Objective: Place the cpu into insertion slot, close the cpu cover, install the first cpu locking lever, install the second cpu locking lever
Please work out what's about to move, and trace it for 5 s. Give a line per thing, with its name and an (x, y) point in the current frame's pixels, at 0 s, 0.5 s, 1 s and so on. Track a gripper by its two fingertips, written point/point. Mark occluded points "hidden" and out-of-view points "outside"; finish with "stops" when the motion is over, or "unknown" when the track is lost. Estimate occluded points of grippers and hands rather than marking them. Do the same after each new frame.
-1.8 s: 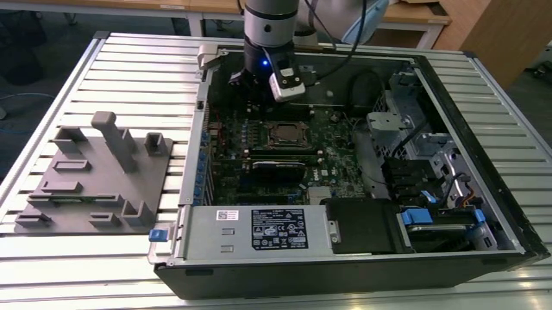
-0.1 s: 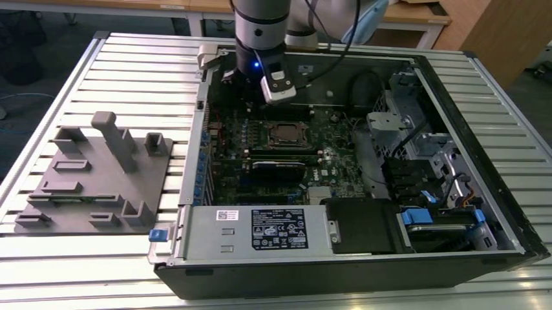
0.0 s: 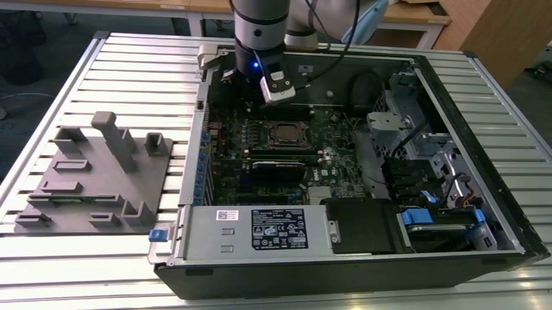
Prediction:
metal cpu locking lever: (263, 110) (263, 110) (263, 110) (263, 110) (263, 110) (263, 110) (263, 110) (264, 110) (266, 109) (269, 109) (275, 111)
gripper: (257, 120)/(257, 120) (255, 118)/(254, 117) (253, 117)/(253, 117) (252, 115)/(251, 115) (250, 111)/(250, 111) (250, 108)/(250, 108) (250, 108)/(250, 108) (252, 108)/(252, 108) (258, 108)/(257, 108) (263, 109)/(263, 109) (268, 109)/(268, 109)

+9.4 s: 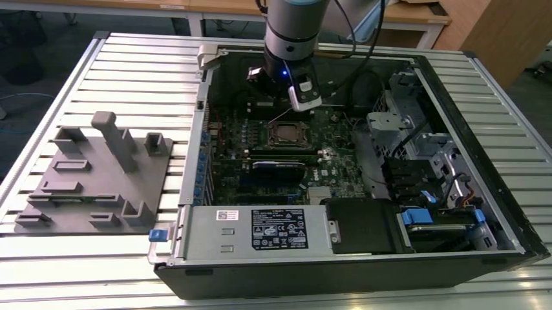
gripper: (277, 110)/(277, 110) (277, 111)/(277, 111) (277, 111)/(277, 111) (277, 113)/(277, 113) (278, 115)/(278, 115) (278, 116)/(278, 116) (280, 117)/(279, 117) (282, 118)/(282, 118) stops

